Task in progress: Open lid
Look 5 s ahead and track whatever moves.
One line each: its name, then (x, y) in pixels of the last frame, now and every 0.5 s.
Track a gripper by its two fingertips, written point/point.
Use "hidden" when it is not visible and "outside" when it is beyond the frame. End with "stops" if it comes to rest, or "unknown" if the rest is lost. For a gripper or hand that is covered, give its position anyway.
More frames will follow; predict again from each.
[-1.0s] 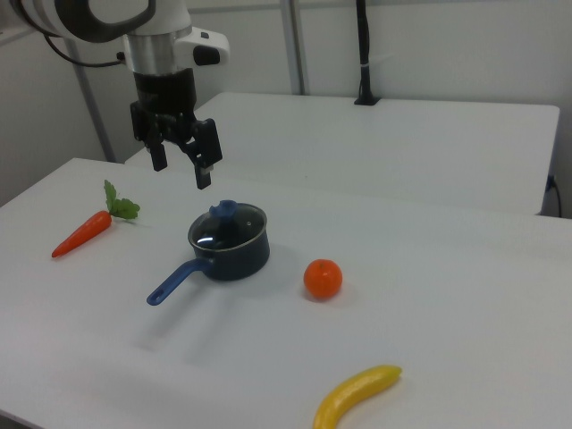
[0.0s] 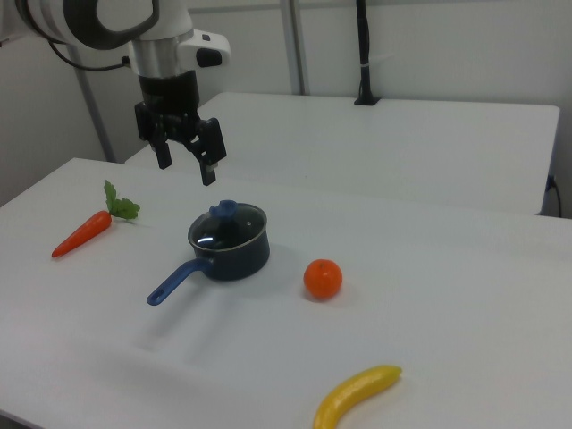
glass lid with blue knob: (227, 225) (227, 225) (227, 225) (227, 225) (227, 225) (227, 225) (227, 225) (227, 225) (226, 224) (228, 216) (239, 234)
gripper: (209, 182)/(169, 167) (234, 185)/(195, 171) (258, 196)/(221, 182) (249, 194)/(215, 181) (241, 207)/(209, 196) (242, 213)/(215, 203) (240, 213)/(213, 204) (236, 214)/(214, 206) (235, 214)/(214, 206) (233, 207)/(212, 199) (249, 200)/(227, 189)

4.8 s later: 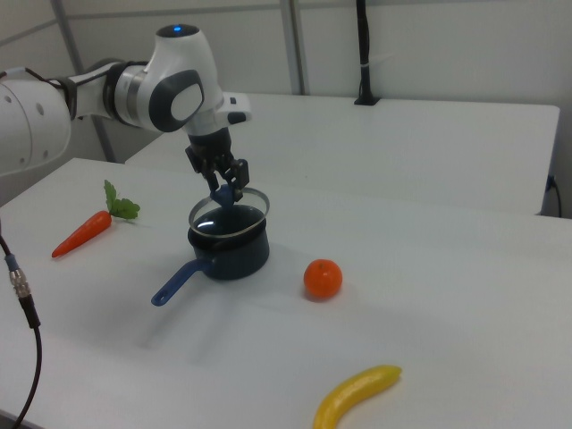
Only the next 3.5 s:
glass lid with blue knob: (229, 211) (250, 258) (270, 304) (285, 337) (290, 342) (296, 346) stops
gripper: (237, 199)/(216, 190) (270, 227)/(247, 214) (280, 295)/(254, 280) (301, 328)/(276, 314) (311, 335)/(287, 321) (309, 312)/(272, 292) (205, 222)/(167, 208) (176, 203)/(139, 190)

